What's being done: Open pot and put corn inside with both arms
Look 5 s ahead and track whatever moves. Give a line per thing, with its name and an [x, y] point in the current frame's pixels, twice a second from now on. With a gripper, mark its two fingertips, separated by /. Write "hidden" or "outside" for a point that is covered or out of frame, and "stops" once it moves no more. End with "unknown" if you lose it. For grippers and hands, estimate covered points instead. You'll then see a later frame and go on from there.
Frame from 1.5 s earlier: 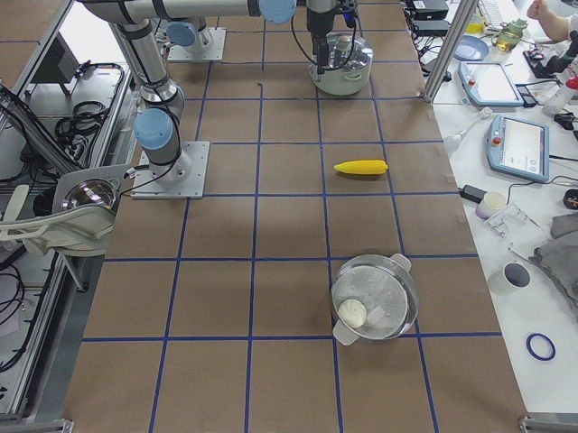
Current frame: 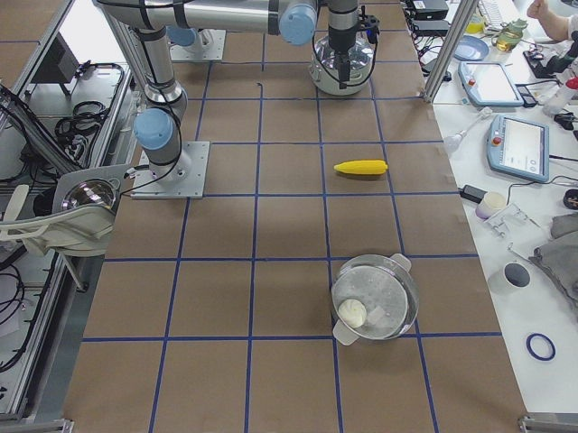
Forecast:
yellow corn cob: [361, 167] [361, 167] [361, 167] [361, 167] [362, 154] [363, 136] [364, 117] [360, 87] [354, 59] [348, 38] [345, 41]
right gripper: [343, 88]/[343, 82] [362, 124]/[362, 117] [371, 160]/[371, 152] [371, 174]/[371, 164] [372, 163]/[372, 153] [373, 144]/[373, 134] [374, 124]/[374, 116] [370, 93]/[370, 85] [362, 65]/[362, 58] [354, 45]/[354, 39] [350, 41]/[350, 35]
left gripper: outside outside [337, 25]/[337, 20] [343, 36]/[343, 30] [345, 40]/[345, 35] [345, 40]/[345, 35] [346, 41]/[346, 36] outside outside outside outside

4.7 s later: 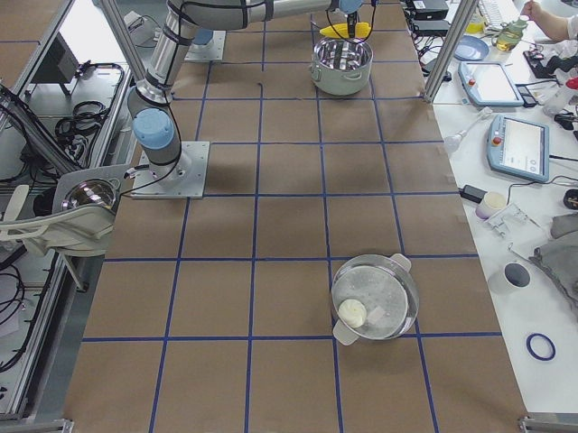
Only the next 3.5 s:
yellow corn cob: [346, 31] [344, 47] [342, 63] stops
right gripper: [351, 38]/[351, 32] [349, 43]/[349, 37] [348, 48]/[348, 42] [354, 48]/[354, 42] [346, 54]/[346, 48] [331, 63]/[331, 57] [319, 69]/[319, 64] [319, 69]/[319, 64]

